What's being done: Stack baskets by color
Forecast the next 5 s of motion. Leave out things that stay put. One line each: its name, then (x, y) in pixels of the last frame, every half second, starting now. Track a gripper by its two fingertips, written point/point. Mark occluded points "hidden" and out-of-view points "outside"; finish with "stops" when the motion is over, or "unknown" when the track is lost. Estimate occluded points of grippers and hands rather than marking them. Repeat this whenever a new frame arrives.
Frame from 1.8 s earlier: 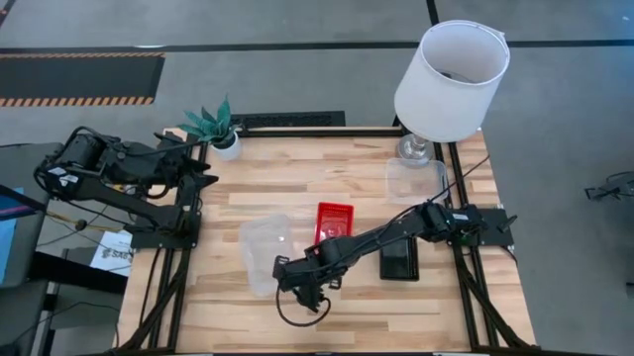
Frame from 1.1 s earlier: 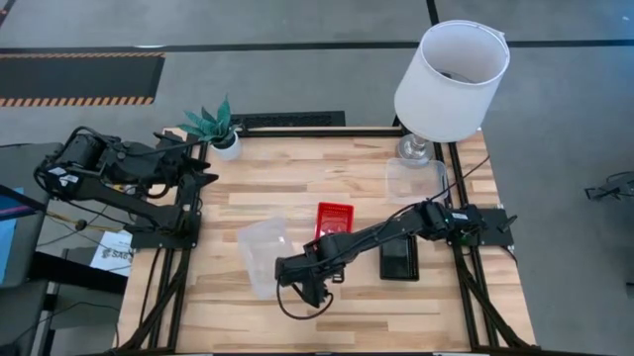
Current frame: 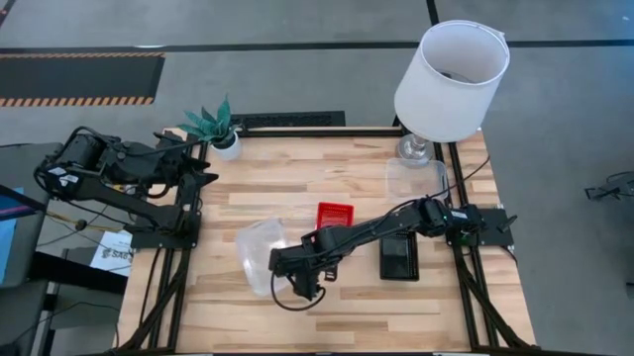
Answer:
clear plastic basket: (416, 181) (416, 181) (416, 181) (416, 181) (416, 181) (413, 177) (407, 166) (350, 187) (284, 224) (267, 242) (266, 246)
robot's right gripper: (299, 275)/(289, 273) (306, 266)/(292, 254) (337, 217)/(345, 200) (379, 203)/(391, 193) (380, 183)/(393, 176) (385, 184)/(395, 180) (385, 187)/(386, 187) (335, 197)/(335, 197) (318, 257)/(318, 256) (293, 268)/(293, 268) (292, 272)/(292, 272)

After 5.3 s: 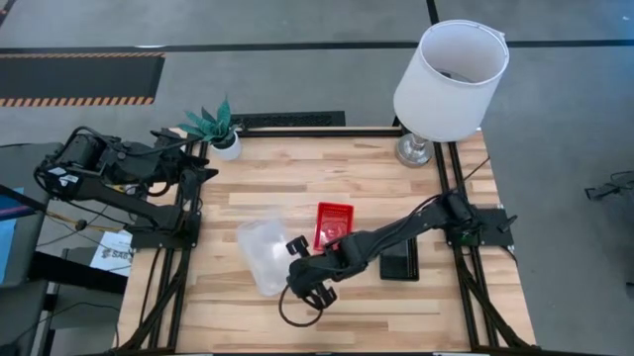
clear plastic basket: (270, 257) (277, 255) (279, 253) (279, 253) (279, 253) (271, 253) (267, 253) (265, 253) (255, 252) (249, 252) (249, 252)
clear plastic basket: (269, 248) (275, 249) (279, 250) (279, 251) (279, 252) (271, 252) (267, 252) (265, 252) (255, 252) (249, 251) (249, 251)
robot's right gripper: (294, 278)/(294, 277) (299, 274)/(299, 274) (304, 275)/(301, 269) (310, 257)/(306, 245) (317, 265)/(314, 256) (292, 270)/(290, 261) (308, 230)/(309, 221) (303, 272)/(302, 263) (272, 266)/(273, 257) (322, 228)/(324, 222) (328, 240)/(329, 233)

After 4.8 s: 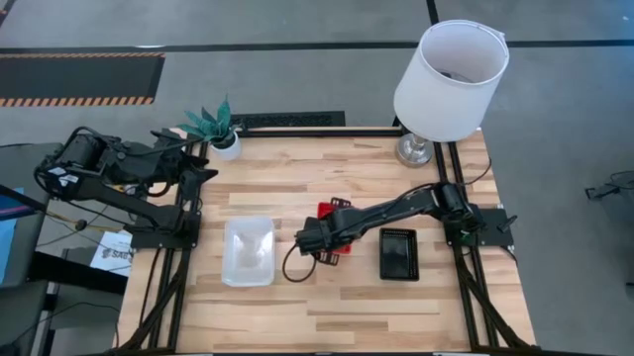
red plastic basket: (334, 227) (333, 235) (333, 241) (333, 248) stops
robot's left gripper: (209, 162)/(218, 172) (210, 165)/(218, 174) (209, 162)/(218, 171) (212, 165)/(219, 176) (204, 168)/(200, 183) (213, 188)/(208, 202) (217, 186)/(214, 201) (225, 192)/(224, 206) (240, 206)/(240, 220) (245, 213)/(244, 228) (245, 215)/(244, 226)
robot's right gripper: (330, 231)/(331, 225) (327, 255)/(328, 249) (328, 269)/(329, 263) (369, 224)/(370, 216) (414, 203)/(415, 195) (421, 214)/(419, 207) (417, 202)/(416, 195) (406, 206)/(406, 200) (400, 212)/(401, 206) stops

